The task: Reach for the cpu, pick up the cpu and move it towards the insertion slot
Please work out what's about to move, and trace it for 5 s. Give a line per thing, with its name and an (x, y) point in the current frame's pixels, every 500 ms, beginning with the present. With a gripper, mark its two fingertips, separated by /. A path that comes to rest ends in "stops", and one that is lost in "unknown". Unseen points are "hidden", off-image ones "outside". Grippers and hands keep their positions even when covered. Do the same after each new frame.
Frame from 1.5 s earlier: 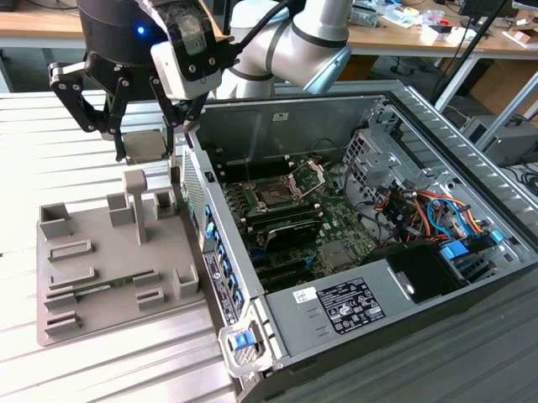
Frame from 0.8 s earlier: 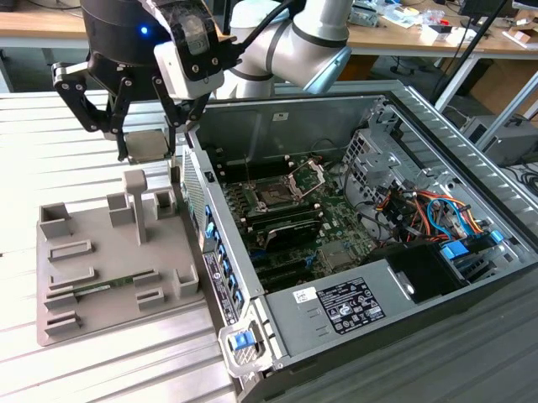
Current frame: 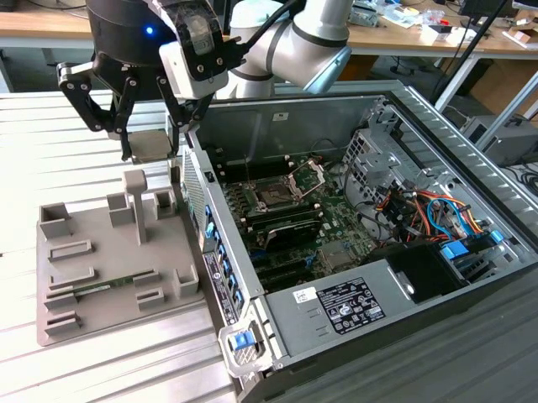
square silver CPU: (151, 145) (153, 145) (156, 145) (157, 145) (160, 145) (163, 144) (165, 144) (168, 144) (171, 144) (174, 143) (177, 143)
gripper: (171, 146)/(130, 152) (173, 146)/(132, 151) (175, 146)/(134, 151) (178, 145)/(137, 151) (180, 145)/(140, 151) (183, 145)/(143, 150) (185, 145)/(145, 150) (188, 144)/(148, 150) (190, 144)/(150, 149) (192, 144)/(153, 149) (195, 144)/(156, 149)

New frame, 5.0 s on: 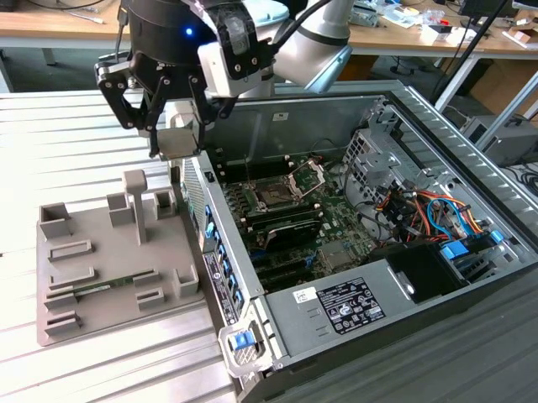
square silver CPU: (177, 143) (180, 142) (182, 142) (184, 142) (192, 141) (196, 141) (198, 140) (200, 140) (202, 140) (205, 140) (207, 140)
gripper: (195, 144)/(156, 149) (198, 143)/(159, 149) (200, 143)/(162, 148) (202, 143)/(164, 148) (211, 142)/(174, 147) (213, 142)/(176, 147) (215, 142)/(178, 147) (217, 141)/(180, 146) (219, 141)/(182, 146) (222, 141)/(185, 146) (223, 141)/(187, 146)

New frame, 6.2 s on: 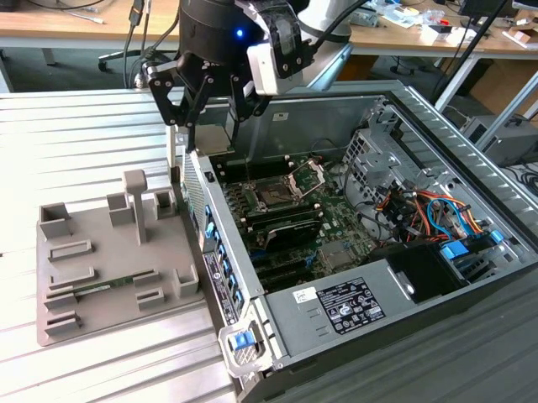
square silver CPU: (212, 139) (215, 139) (218, 139) (220, 139) (222, 138) (224, 138) (227, 138) (229, 138) (231, 138) (234, 137) (237, 137)
gripper: (228, 140)/(192, 145) (230, 140)/(195, 145) (232, 140)/(197, 145) (235, 140)/(199, 144) (237, 139)/(202, 144) (239, 139)/(205, 144) (241, 139)/(206, 144) (243, 139)/(208, 144) (246, 139)/(211, 143) (248, 138)/(214, 143) (251, 138)/(217, 143)

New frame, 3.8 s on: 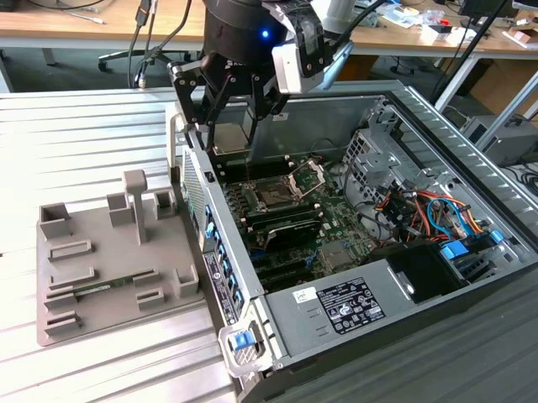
square silver CPU: (230, 138) (233, 137) (236, 137) (238, 137) (241, 137) (244, 137) (247, 137) (249, 136) (252, 136) (254, 136) (257, 136)
gripper: (245, 139)/(211, 143) (247, 138)/(213, 143) (250, 138)/(216, 143) (253, 138)/(219, 143) (256, 138)/(222, 142) (258, 137)/(225, 142) (261, 137)/(228, 142) (263, 137)/(230, 141) (266, 137)/(233, 141) stops

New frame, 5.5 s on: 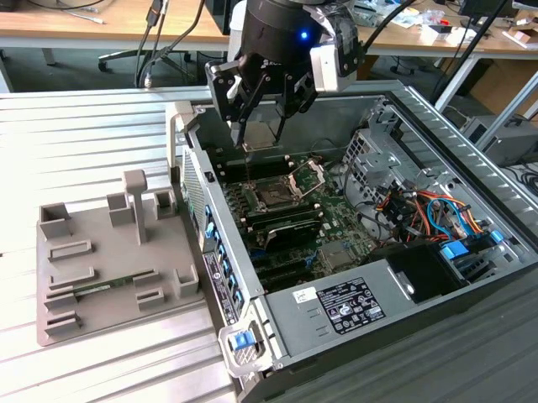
square silver CPU: (259, 135) (261, 135) (262, 135) (265, 134) (266, 134) (268, 134) (270, 134) (273, 134) (275, 133) stops
gripper: (271, 136)/(239, 141) (273, 136)/(241, 140) (275, 136)/(243, 140) (277, 136)/(246, 140) (279, 135)/(247, 140) (281, 135)/(250, 140) (283, 135)/(251, 139) (285, 135)/(254, 139) (287, 135)/(257, 139) stops

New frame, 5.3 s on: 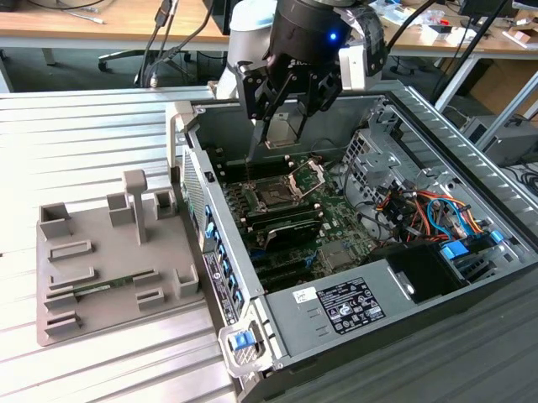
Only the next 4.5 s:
square silver CPU: (280, 133) (283, 133) (284, 133) (287, 132) (290, 132) (292, 132) (295, 132) (297, 131) (299, 131) (302, 131)
gripper: (292, 134)/(262, 138) (294, 134)/(264, 138) (296, 134)/(266, 138) (298, 133)/(269, 138) (301, 133)/(271, 137) (303, 133)/(274, 137) (306, 133)/(277, 137) (308, 132)/(279, 137) (310, 132)/(281, 136) (312, 132)/(284, 136)

